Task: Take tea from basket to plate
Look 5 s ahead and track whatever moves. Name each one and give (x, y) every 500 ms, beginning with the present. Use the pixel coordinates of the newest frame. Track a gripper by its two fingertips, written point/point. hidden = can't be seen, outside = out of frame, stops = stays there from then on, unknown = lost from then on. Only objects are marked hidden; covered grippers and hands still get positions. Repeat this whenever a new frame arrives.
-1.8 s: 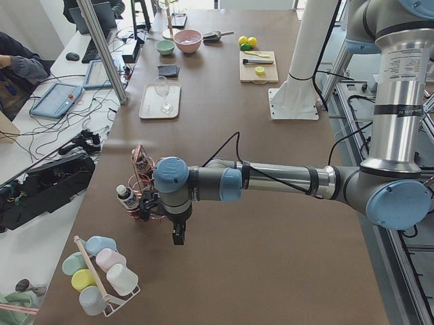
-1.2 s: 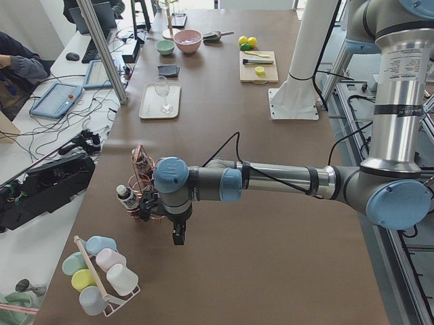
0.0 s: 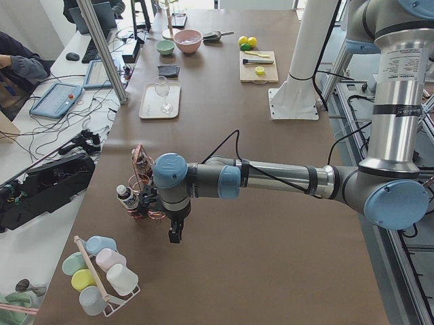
robot's left gripper: (179, 239)/(184, 214) (174, 236)/(185, 213) (166, 231)/(185, 213) (146, 214)/(173, 204) (127, 187)/(155, 184) (116, 172)/(144, 173) (121, 166)/(146, 168) (120, 162)/(145, 164) (123, 162)/(148, 163) (127, 161)/(150, 162) (130, 160)/(152, 160)

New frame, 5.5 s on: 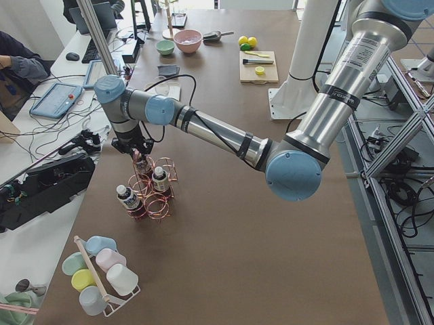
copper wire basket: (152, 189) (151, 185) (151, 180) (158, 167) (173, 147) (187, 128) (196, 117) (204, 109) (212, 100) (215, 97) (218, 95)
tea bottle: (143, 169) (142, 164) (140, 160) (148, 148) (164, 129) (179, 110) (187, 100) (194, 92) (201, 83) (206, 80) (210, 78)
tea bottle: (131, 202) (132, 199) (133, 196) (141, 183) (156, 161) (171, 139) (182, 128) (192, 118) (202, 109) (206, 105) (209, 102)
tea bottle: (161, 183) (160, 179) (159, 175) (166, 162) (180, 143) (194, 124) (203, 113) (210, 104) (218, 95) (222, 92) (225, 90)
robot's left gripper: (133, 158)/(147, 159) (135, 160)/(141, 160) (133, 155)/(139, 155) (139, 135)/(145, 135) (154, 117)/(160, 117) (172, 95)/(177, 96) (189, 79)/(194, 80) (205, 68)/(209, 69) (209, 65)/(214, 64) (209, 66)/(214, 66) (216, 65)/(220, 65)
robot's right gripper: (218, 7)/(219, 1) (218, 7)/(219, 1) (217, 7)/(218, 0) (212, 5)/outside (209, 5)/(209, 0) (209, 2)/outside (206, 5)/(204, 2) (202, 16)/(198, 13) (200, 20)/(193, 17) (199, 27)/(190, 25) (205, 38)/(194, 36)

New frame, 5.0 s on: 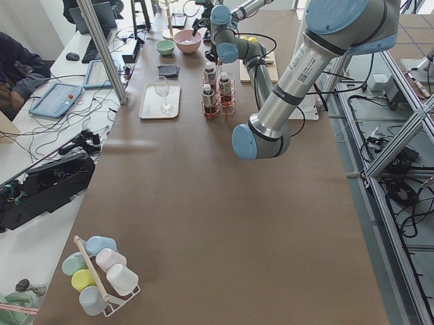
tea bottle: (210, 78) (210, 78) (210, 78) (210, 78) (210, 78) (210, 78) (210, 78) (210, 77) (210, 77) (208, 73) (204, 67)
robot's right gripper: (205, 39)/(194, 37) (206, 45)/(193, 42) (208, 54)/(194, 50) (213, 61)/(199, 57) (214, 63)/(200, 60) (213, 65)/(200, 61) (212, 68)/(199, 63) (210, 69)/(200, 66) (207, 69)/(202, 68) (208, 62)/(203, 61) (202, 52)/(197, 50)

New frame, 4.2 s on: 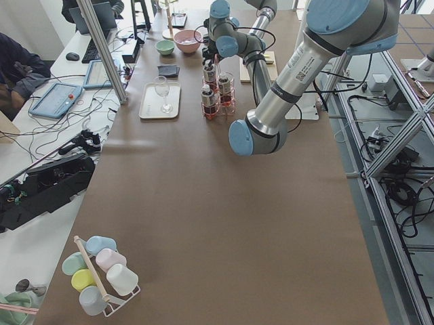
copper wire basket: (218, 94) (218, 94) (217, 95) (217, 95) (217, 95) (213, 95) (208, 95) (202, 95) (194, 112) (185, 138) (175, 164)
tea bottle: (210, 77) (206, 70) (202, 64) (197, 58) (187, 55) (178, 56) (169, 59) (159, 62) hidden hidden hidden
tea bottle: (208, 102) (208, 102) (208, 102) (208, 103) (208, 103) (205, 104) (199, 105) (193, 107) (183, 125) (171, 151) (158, 178)
tea bottle: (224, 89) (224, 89) (224, 89) (223, 89) (223, 89) (220, 90) (214, 90) (208, 91) (200, 107) (191, 133) (182, 159)
robot's left gripper: (213, 63)/(217, 63) (213, 63)/(217, 62) (213, 63)/(217, 63) (213, 63)/(217, 63) (213, 64)/(217, 63) (212, 64)/(217, 63) (208, 61)/(212, 61) (197, 61)/(202, 60) (179, 79)/(184, 78) (170, 108)/(175, 108) (163, 136)/(168, 136)
robot's right gripper: (208, 67)/(203, 66) (207, 58)/(202, 56) (199, 48)/(194, 46) (195, 41)/(190, 39) (185, 38)/(180, 35) (169, 42)/(165, 40) (152, 46)/(149, 43) (148, 47)/(145, 45) (148, 53)/(146, 51) (149, 58)/(147, 55) (147, 60)/(145, 57)

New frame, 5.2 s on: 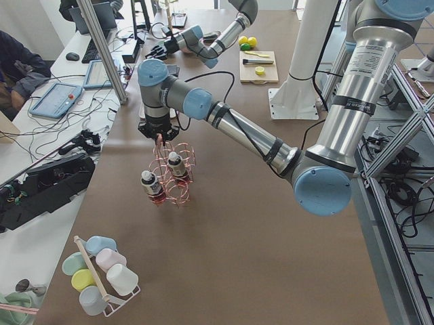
copper wire basket: (172, 173) (169, 184) (166, 195) (164, 203) (164, 202) (163, 201) (163, 199) stops
tea bottle: (153, 188) (150, 199) (147, 211) (145, 219) (145, 218) (145, 217) (147, 214) (148, 212) (149, 212) hidden hidden
tea bottle: (178, 169) (176, 179) (173, 189) (171, 197) (170, 196) (170, 195) stops
robot's left gripper: (158, 144)/(164, 145) (149, 165)/(155, 166) (147, 172)/(153, 173) (146, 175)/(152, 175) (146, 174)/(152, 174) (146, 173)/(153, 173) (144, 172)/(160, 173) (138, 173)/(164, 174) (139, 203)/(166, 192) (150, 223)/(163, 198) (153, 235)/(159, 208)
robot's right gripper: (147, 60)/(145, 57) (148, 63)/(147, 60) (150, 65)/(148, 62) (151, 67)/(149, 63) (154, 67)/(149, 59) (157, 62)/(151, 55) (163, 56)/(156, 49) (172, 50)/(164, 43) (185, 45)/(177, 39) (189, 34)/(184, 26) (189, 14)/(190, 6)

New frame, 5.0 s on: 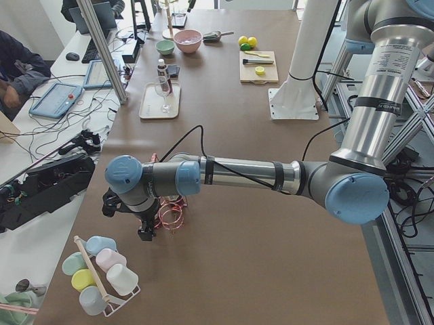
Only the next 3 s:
robot's left gripper: (153, 234)/(158, 208) (154, 227)/(158, 203) (163, 228)/(166, 204) (166, 230)/(170, 206) (167, 232)/(171, 207) (168, 233)/(171, 209) (171, 235)/(174, 210)
robot's right gripper: (190, 13)/(191, 4) (200, 2)/outside (207, 4)/outside stops

